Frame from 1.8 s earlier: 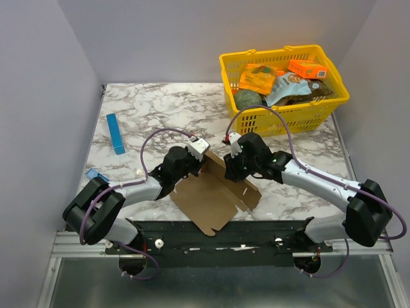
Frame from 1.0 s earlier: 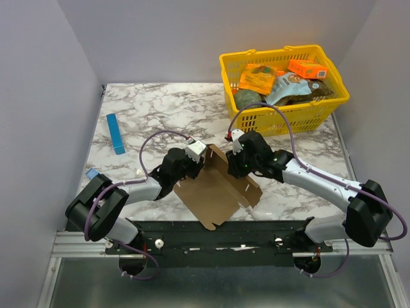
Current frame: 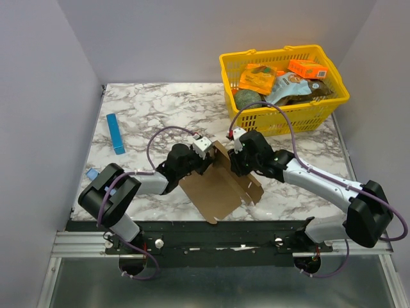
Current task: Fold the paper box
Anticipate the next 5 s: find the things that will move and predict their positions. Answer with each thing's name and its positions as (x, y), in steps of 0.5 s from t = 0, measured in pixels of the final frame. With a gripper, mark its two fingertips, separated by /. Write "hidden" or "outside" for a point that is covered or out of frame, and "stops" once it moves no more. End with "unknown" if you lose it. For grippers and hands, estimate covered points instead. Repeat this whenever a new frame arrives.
brown cardboard box: (220, 183) (220, 181) (222, 178) (222, 176) (222, 175) (222, 174) (222, 173) (223, 176) (224, 179) (224, 183) (223, 185)
robot's left gripper: (213, 158)/(214, 159) (190, 150)/(203, 159) (189, 136)/(203, 143) (202, 139)/(210, 145) (208, 139)/(215, 145) (212, 139)/(217, 145) (215, 140)/(215, 140) (215, 142)/(215, 142) (210, 143)/(210, 143) (204, 152)/(204, 152) (204, 156)/(204, 156)
robot's right gripper: (231, 169)/(237, 165) (234, 165)/(239, 161) (236, 161)/(240, 157) (235, 160)/(239, 155) (234, 159)/(239, 154) (233, 158)/(238, 153) (233, 157)/(237, 153) (235, 159)/(239, 155) (233, 161)/(238, 156) stops

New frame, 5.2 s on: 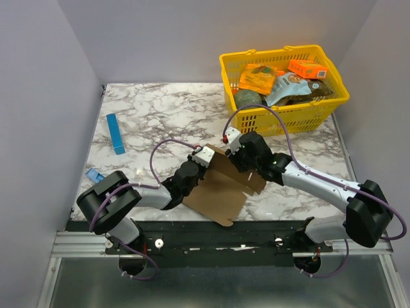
brown cardboard box: (222, 185) (222, 184) (219, 180) (216, 176) (215, 175) (216, 175) (216, 175) (217, 174) stops
robot's left gripper: (202, 157)/(206, 159) (201, 163)/(205, 165) (196, 158)/(203, 161) (191, 138)/(206, 144) (201, 133)/(216, 136) (206, 131)/(216, 131) (211, 132)/(215, 132) (211, 133)/(214, 134) (211, 133)/(214, 134) (207, 134)/(218, 137) (175, 122)/(190, 124)
robot's right gripper: (232, 161)/(237, 156) (233, 162)/(237, 157) (235, 157)/(235, 156) (233, 153)/(233, 153) (233, 152)/(233, 152) (232, 153)/(234, 150) (227, 163)/(237, 152) (223, 153)/(235, 145) (226, 157)/(236, 151) (231, 157)/(237, 153) (234, 155)/(239, 151)

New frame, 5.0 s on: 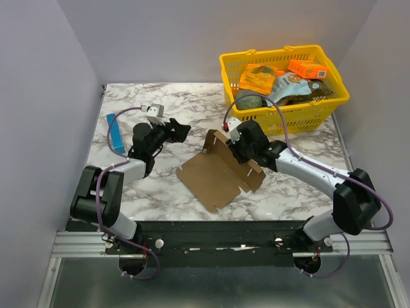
robot's left gripper: (176, 123)/(190, 125) (195, 139)/(203, 143) (198, 143)/(204, 147) (193, 132)/(199, 136) (203, 138)/(209, 142) (208, 137)/(213, 142) (211, 136)/(216, 141) (214, 137)/(215, 138) (215, 137)/(216, 137) (210, 138)/(211, 138) (207, 140)/(209, 141)

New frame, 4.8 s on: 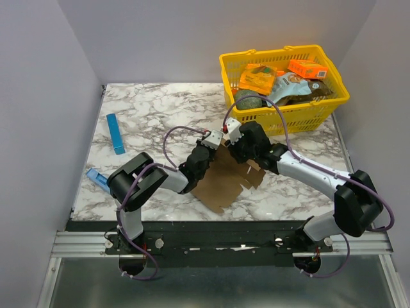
brown cardboard box: (224, 175) (223, 174) (222, 174) (222, 174) (222, 174) (222, 173) (222, 174) (220, 174) (221, 174) (224, 178) (221, 188)
robot's left gripper: (208, 139)/(209, 139) (200, 148)/(209, 152) (196, 147)/(208, 152) (204, 140)/(212, 145) (207, 142)/(211, 144) (209, 143)/(209, 143) (200, 144)/(211, 149) (198, 140)/(212, 147) (210, 139)/(216, 143) (217, 143)/(217, 143) (203, 156)/(203, 156)
robot's right gripper: (232, 154)/(236, 149) (231, 155)/(236, 150) (231, 155)/(236, 150) (231, 155)/(236, 150) (231, 155)/(236, 150) (231, 155)/(235, 150) (231, 155)/(235, 150) (229, 159)/(239, 149) (231, 158)/(245, 148) (235, 160)/(251, 157) (241, 162)/(255, 164)

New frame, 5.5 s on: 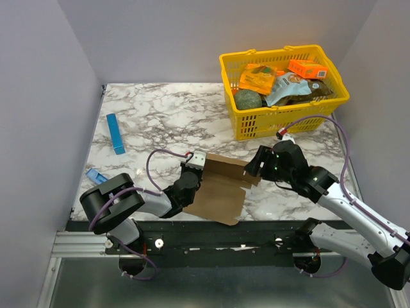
robot's right gripper: (246, 167)/(260, 170) (243, 162)/(256, 164) (242, 163)/(254, 166) (241, 162)/(254, 165) (243, 158)/(257, 161) (241, 159)/(255, 162) (235, 159)/(248, 162) (234, 158)/(242, 162) (238, 167)/(252, 172) (244, 186)/(254, 188) (245, 183)/(255, 187)

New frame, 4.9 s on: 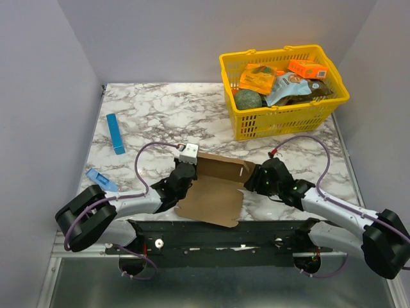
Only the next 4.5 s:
brown cardboard box: (215, 189) (216, 189) (217, 189) (216, 188) (215, 188) (215, 188) (212, 186) (209, 187) (207, 189) (206, 193)
robot's right gripper: (245, 184)/(255, 187) (243, 183)/(253, 186) (243, 181)/(250, 183) (244, 179)/(245, 179) (239, 182)/(240, 182) (238, 180)/(243, 181) (235, 185)/(253, 184) (262, 156)/(277, 161) (251, 170)/(263, 174) (240, 175)/(251, 181)

